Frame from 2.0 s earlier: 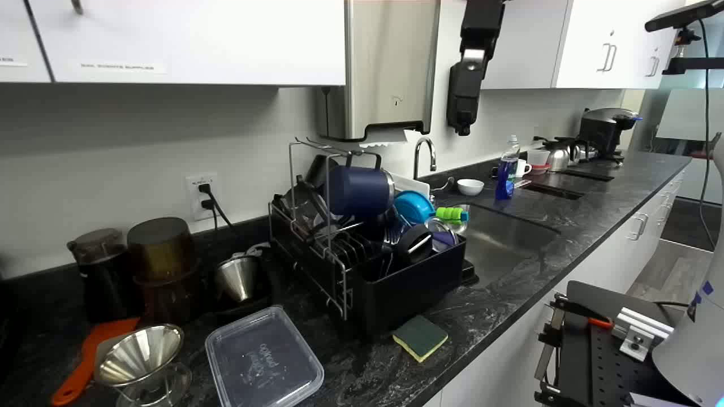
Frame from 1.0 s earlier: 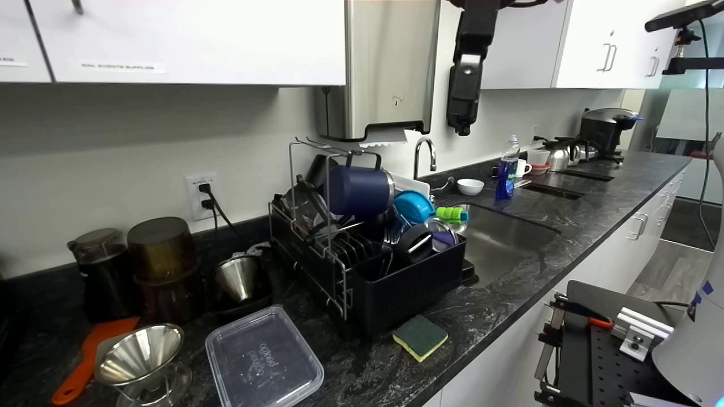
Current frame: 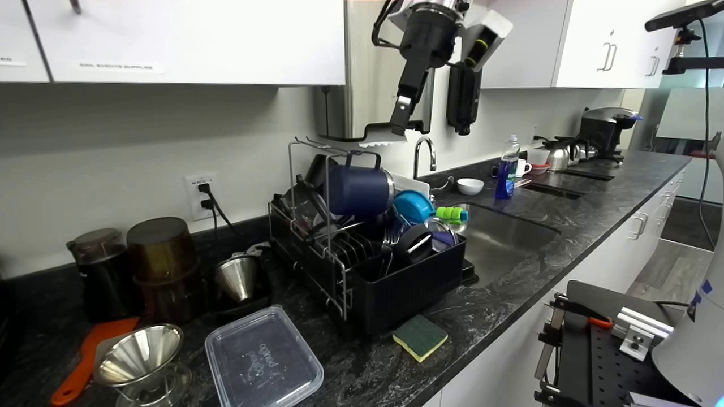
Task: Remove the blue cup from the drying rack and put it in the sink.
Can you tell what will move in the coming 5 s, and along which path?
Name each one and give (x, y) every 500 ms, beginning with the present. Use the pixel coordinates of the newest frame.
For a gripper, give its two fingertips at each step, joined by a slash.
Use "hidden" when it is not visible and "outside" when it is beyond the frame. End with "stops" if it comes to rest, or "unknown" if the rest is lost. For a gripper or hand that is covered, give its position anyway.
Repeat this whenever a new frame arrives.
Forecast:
gripper: (396, 134)/(396, 128) (397, 128)/(408, 118) (400, 127)/(411, 113) (399, 127)/(411, 113) (395, 131)/(415, 115) (388, 140)/(407, 131) (387, 145)/(417, 135) (391, 152)/(422, 141) (395, 155)/(425, 144) (396, 166)/(428, 157) (389, 163)/(421, 157)

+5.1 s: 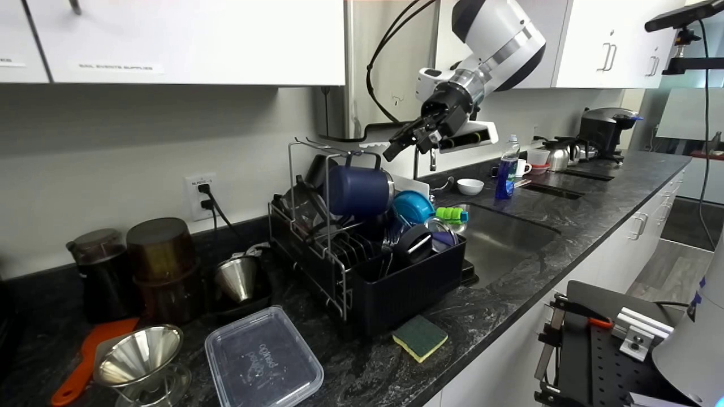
dark blue mug: (361, 189) (361, 189) (361, 189) (361, 189) (361, 189) (361, 190) (363, 188) (370, 188) (387, 187) (404, 187) (419, 176)
gripper: (388, 160)/(420, 154) (383, 155)/(415, 152) (374, 161)/(404, 161) (366, 164)/(393, 166) (359, 167)/(382, 168) (362, 169)/(371, 169) (362, 166)/(367, 166) (369, 158)/(375, 159) (389, 158)/(395, 158) (402, 162)/(408, 163) (414, 152)/(419, 153)

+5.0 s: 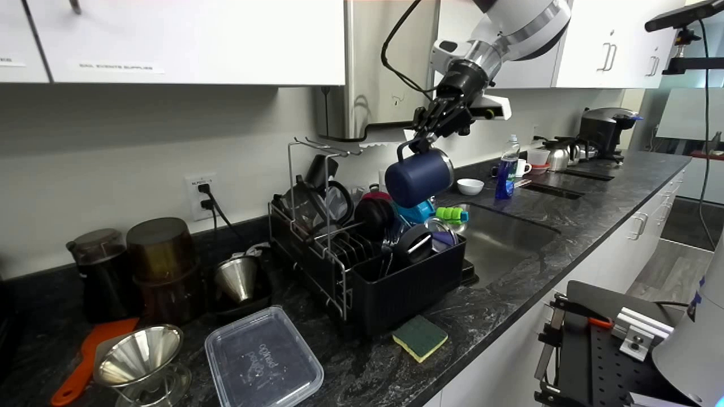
dark blue mug: (419, 176) (436, 168) (453, 167) (463, 169) (474, 176) (485, 185) (489, 189) (487, 186) (486, 185) (488, 190) (494, 197)
gripper: (414, 152)/(419, 153) (428, 147)/(433, 148) (444, 149)/(448, 150) (452, 150)/(456, 151) (465, 162)/(467, 163) (476, 169)/(478, 171) (480, 175)/(481, 177) (478, 173)/(479, 174) (477, 172)/(478, 174) (478, 176)/(478, 178) (483, 185)/(484, 187)

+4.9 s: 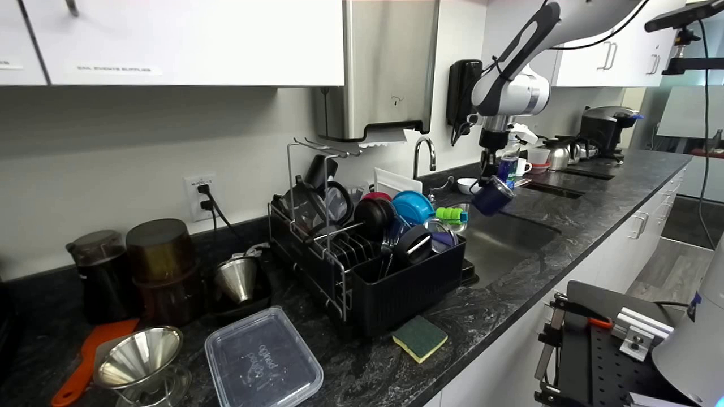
dark blue mug: (492, 196) (501, 201) (506, 207) (508, 216) (509, 224) (509, 232) (509, 240) (509, 244) (510, 246) stops
gripper: (481, 184)/(482, 186) (489, 189)/(490, 191) (496, 196)/(497, 198) (495, 207)/(496, 209) (495, 215)/(496, 218) (495, 226)/(496, 229) (492, 236)/(494, 239) (494, 242)/(497, 245) (495, 244)/(498, 247) (499, 246)/(502, 249) (500, 241)/(509, 247)

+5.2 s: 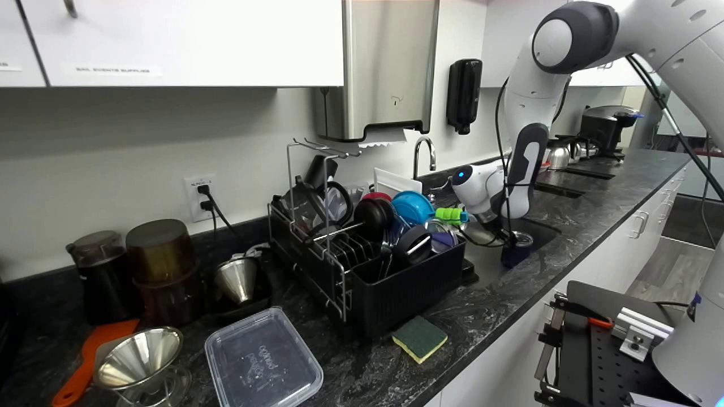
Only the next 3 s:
gripper: (498, 238)/(511, 246) (490, 227)/(508, 239) (490, 206)/(504, 219) (494, 194)/(505, 206) (491, 171)/(494, 179) (491, 149)/(485, 153) (493, 134)/(478, 134)

